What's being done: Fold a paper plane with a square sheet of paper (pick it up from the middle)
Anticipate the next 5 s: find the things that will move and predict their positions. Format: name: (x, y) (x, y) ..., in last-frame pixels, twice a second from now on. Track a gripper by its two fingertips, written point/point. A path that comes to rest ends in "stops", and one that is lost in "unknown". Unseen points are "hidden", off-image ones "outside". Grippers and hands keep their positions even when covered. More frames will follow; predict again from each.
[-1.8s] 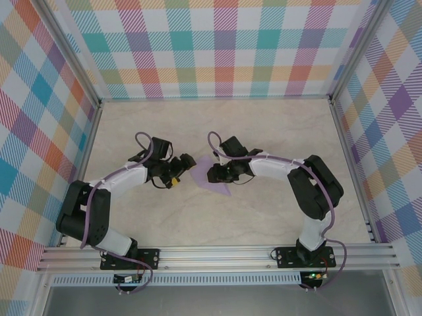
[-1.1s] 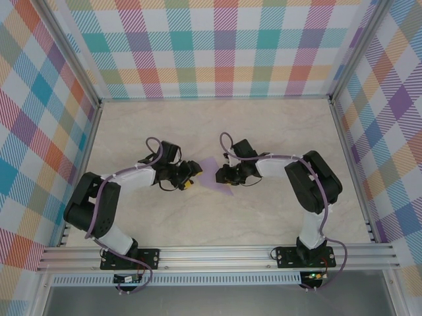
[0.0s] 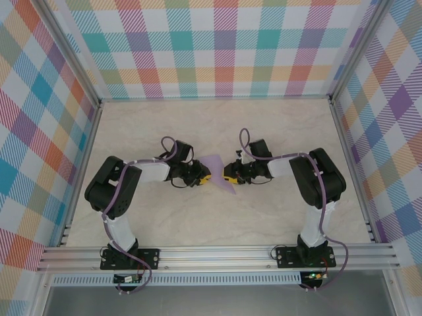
robot's left gripper: (209, 179)/(211, 177) (213, 175)/(213, 175) (213, 174)/(213, 174) (213, 173)/(213, 173) (212, 174)/(212, 174) (201, 166)/(205, 160) (192, 172)/(196, 165) (203, 176)/(206, 173) (205, 178)/(207, 176) (207, 181)/(209, 179) (208, 183)/(209, 181)
robot's right gripper: (222, 175)/(226, 178) (221, 169)/(230, 169) (218, 188)/(227, 179) (216, 185)/(222, 177) (218, 180)/(221, 177) (219, 180)/(219, 180) (217, 178)/(217, 178) (214, 182)/(214, 182) stops

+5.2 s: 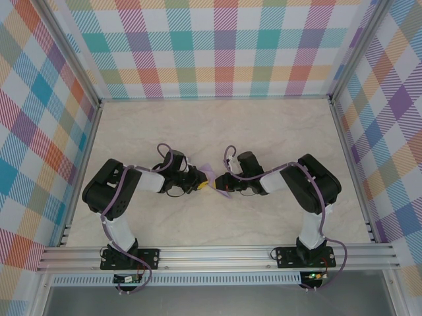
robot's right gripper: (214, 185)/(214, 185) (213, 185)/(214, 185) (215, 188)/(218, 189) (218, 191)/(219, 191) (218, 192)/(219, 192) (218, 192)/(219, 192) (217, 191)/(219, 191) (222, 195)/(223, 195) (223, 196)/(225, 196) (225, 198)/(226, 198) (227, 201)/(229, 201)

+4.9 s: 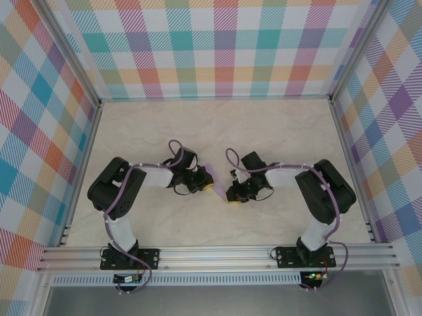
robot's right gripper: (227, 201)/(229, 201) (227, 200)/(230, 200) (225, 196)/(227, 196) (226, 197)/(226, 197) (225, 199)/(226, 199) (226, 201)/(227, 201) (226, 201)/(227, 201) (226, 195)/(229, 195) (218, 192)/(218, 192) (218, 195)/(218, 195) (218, 197)/(219, 197)

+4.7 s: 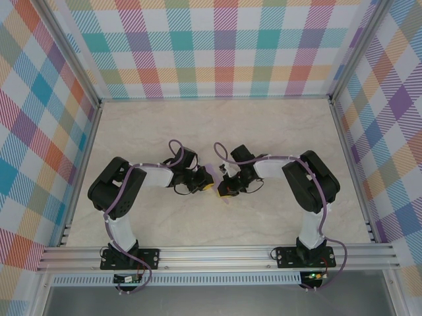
robot's left gripper: (213, 185)/(214, 184) (213, 185)/(213, 185) (213, 185)/(214, 185) (213, 185)/(214, 185) (213, 185)/(214, 184) (217, 184)/(219, 183) (214, 187)/(216, 186) (213, 184)/(215, 183) (207, 177)/(209, 176) (201, 172)/(203, 171) (195, 165)/(197, 164)
robot's right gripper: (218, 197)/(219, 197) (220, 200)/(220, 200) (225, 206)/(225, 206) (223, 194)/(223, 194) stops

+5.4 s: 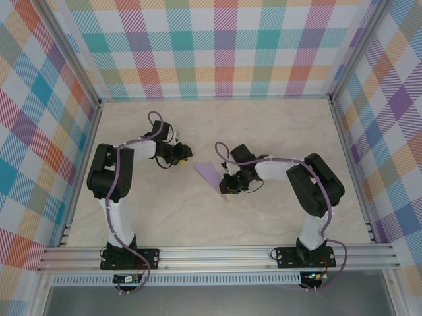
purple paper plane: (211, 176) (212, 176) (212, 176) (214, 178) (222, 176) (230, 173) (230, 177) (228, 182) stops
robot's left gripper: (186, 159)/(191, 156) (176, 154)/(190, 148) (201, 172)/(218, 168) (205, 179)/(211, 178) (213, 168)/(213, 168) (223, 165)/(223, 165) (221, 180)/(221, 180) (217, 184)/(217, 184) stops
robot's right gripper: (221, 192)/(222, 192) (230, 161)/(249, 165) (249, 173)/(270, 181) (250, 174)/(271, 182) (250, 173)/(270, 182) (248, 166)/(267, 174) (235, 178)/(245, 180) (225, 184)/(236, 184) (226, 186)/(235, 186) (226, 191)/(234, 190) (226, 196)/(236, 195)

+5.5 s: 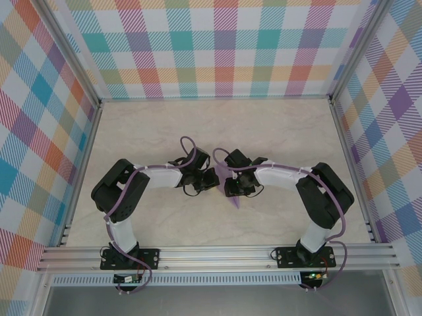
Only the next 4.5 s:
purple paper plane: (228, 182) (228, 182) (228, 183) (228, 176) (228, 163) (228, 151) stops
robot's left gripper: (217, 184)/(218, 184) (216, 184)/(217, 184) (216, 185)/(217, 184) (203, 176)/(213, 171) (174, 176)/(194, 166) (170, 181)/(190, 171) (169, 181)/(190, 172) (144, 157)/(167, 147) (116, 165)/(139, 156) (127, 162)/(149, 158)
robot's right gripper: (229, 193)/(236, 193) (228, 188)/(234, 188) (227, 189)/(232, 189) (231, 192)/(233, 192) (230, 175)/(231, 175) (227, 154)/(230, 154) (226, 155)/(231, 155) (233, 125)/(256, 128) (286, 154)/(310, 160) (285, 154)/(308, 156)

